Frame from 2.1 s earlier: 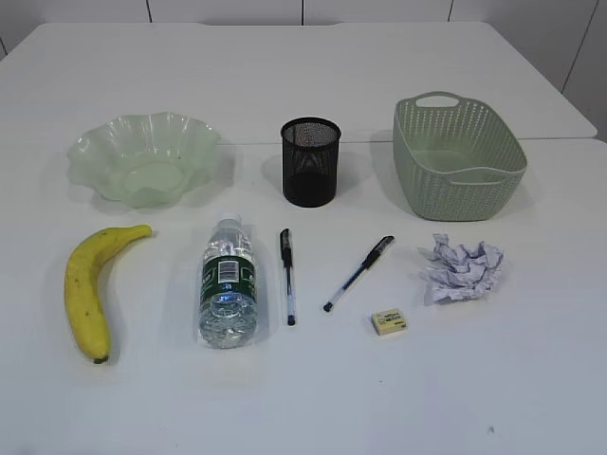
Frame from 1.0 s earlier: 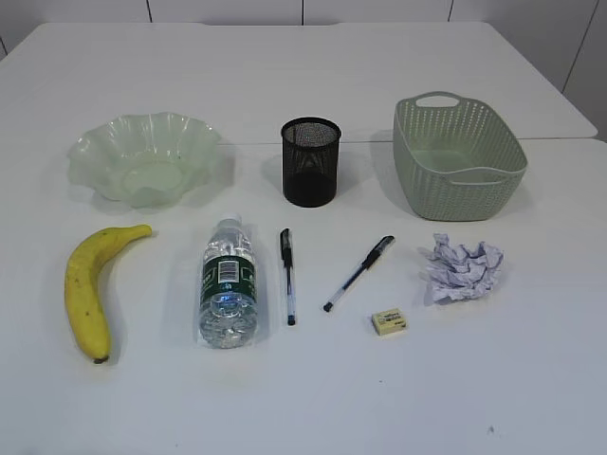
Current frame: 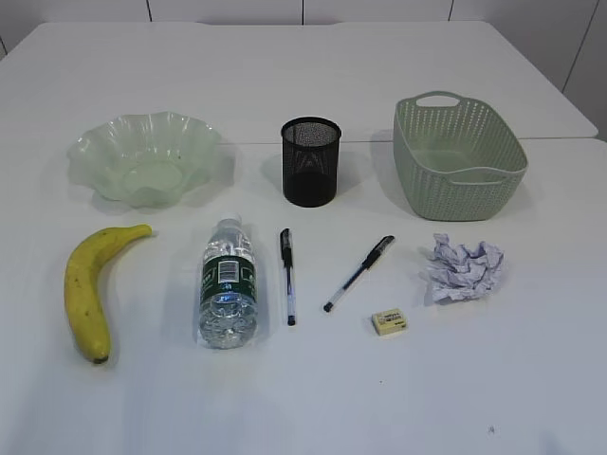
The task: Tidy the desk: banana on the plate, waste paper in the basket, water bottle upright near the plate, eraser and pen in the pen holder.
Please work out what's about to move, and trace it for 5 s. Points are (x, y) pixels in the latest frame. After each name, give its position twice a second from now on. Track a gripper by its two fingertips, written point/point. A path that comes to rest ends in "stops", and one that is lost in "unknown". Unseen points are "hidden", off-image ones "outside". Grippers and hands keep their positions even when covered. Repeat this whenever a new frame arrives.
yellow banana: (89, 284) (89, 284) (89, 284) (89, 284) (89, 284) (89, 284) (89, 284) (89, 284) (88, 287) (84, 281) (100, 241)
robot's left gripper: outside outside outside/(23, 115) (58, 186)/(103, 187) (67, 229)/(110, 230) (67, 255)/(115, 256) (55, 257)/(103, 256) (63, 272)/(109, 268) (76, 273)/(101, 270) (71, 279)/(95, 278) (90, 207)/(113, 202)

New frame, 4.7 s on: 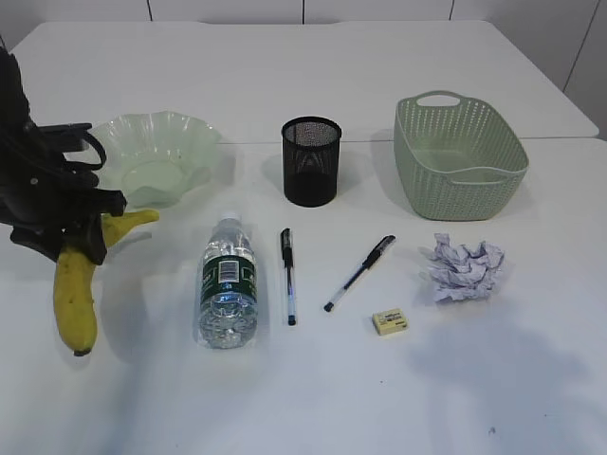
yellow banana: (82, 274) (113, 214) (143, 155) (157, 127) (156, 139) (143, 136) (147, 149) (149, 158) stops
robot's left gripper: (74, 264)/(98, 262) (112, 138)/(133, 130) (144, 109)/(159, 96) (137, 127)/(148, 112) (136, 141)/(147, 127) (122, 139)/(132, 124) (121, 144)/(134, 125) (119, 137)/(134, 118) (66, 104)/(90, 95) (44, 95)/(73, 95) outside/(2, 186)

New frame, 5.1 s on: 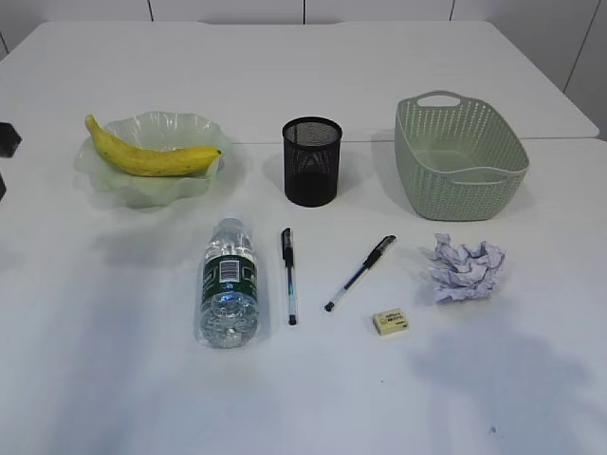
crumpled paper: (463, 270) (463, 270) (463, 270) (463, 270) (463, 270) (462, 270) (460, 258) (463, 207) (463, 134) (462, 107) (459, 151)
robot's right gripper: outside outside (521, 219)/(570, 221) (481, 237)/(525, 234) (468, 254)/(513, 250) (461, 259)/(496, 256) (475, 273)/(480, 273) (481, 189)/(485, 189) (498, 65)/(502, 65) (482, 101)/(485, 101) (460, 120)/(499, 118)

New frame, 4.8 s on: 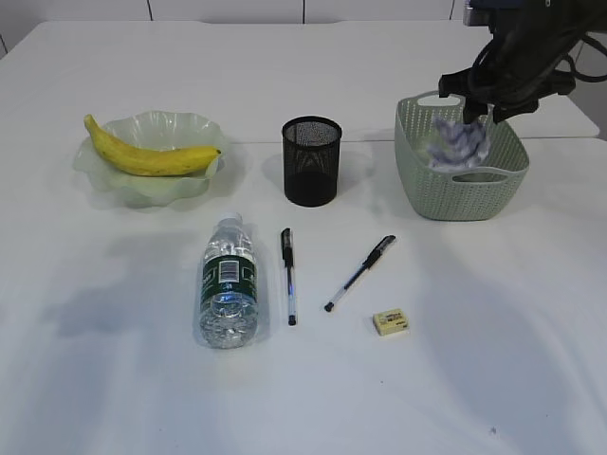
crumpled paper: (459, 144) (458, 167) (457, 175) stops
robot's left gripper: outside outside outside (34, 258)/(82, 255) (146, 196)/(194, 187) (206, 250)/(253, 241) (203, 235)/(251, 224) (197, 255)/(250, 242) (203, 265)/(253, 251) (205, 270)/(255, 257) (214, 266)/(257, 255)
robot's right gripper: (467, 119)/(492, 118) (469, 120)/(514, 118) (478, 120)/(527, 117) (549, 260)/(605, 252) (576, 271)/outside (574, 269)/outside (571, 265)/outside (567, 259)/outside stops

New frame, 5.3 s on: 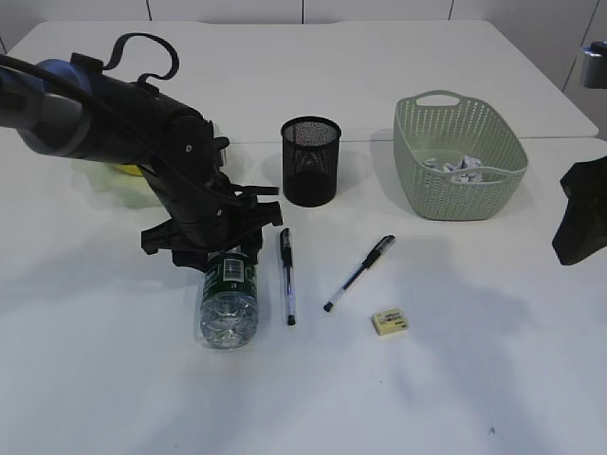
water bottle with green label: (230, 282) (226, 280) (196, 251) (166, 223) (140, 207) (123, 201) (107, 191) (125, 194) (173, 209) (194, 205) (194, 199)
robot's left gripper: (218, 265)/(253, 256) (215, 264)/(248, 256) (187, 222)/(220, 222) (158, 219)/(190, 221) (148, 183)/(179, 190) (120, 191)/(153, 195) (90, 180)/(126, 181) (110, 135)/(144, 138) (171, 190)/(199, 197) (197, 183)/(222, 189) (183, 187)/(208, 192)

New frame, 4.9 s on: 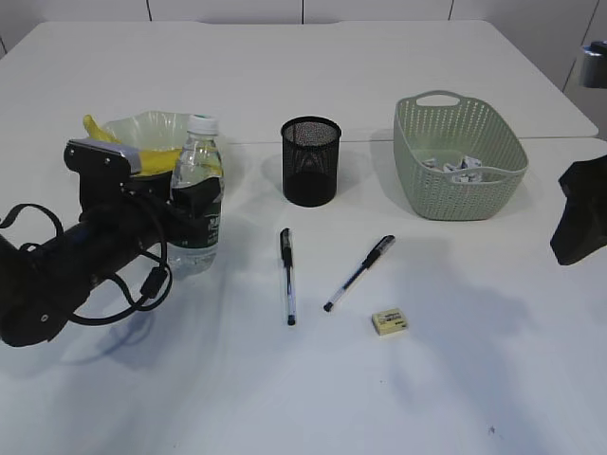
water bottle with green label: (196, 198) (179, 206) (169, 213) (160, 225) stops
robot's left gripper: (188, 182)/(213, 188) (172, 202)/(201, 208) (160, 212)/(193, 219) (160, 231)/(195, 238) (153, 218)/(193, 227) (139, 166)/(184, 175) (89, 108)/(140, 113) outside outside outside outside
robot's right gripper: (565, 258)/outside (560, 251)/outside (556, 249)/outside (555, 249)/outside (555, 249)/outside (555, 249)/outside (559, 249)/outside (558, 245)/outside (556, 241)/outside (529, 205)/(588, 199) (403, 294)/(451, 279)

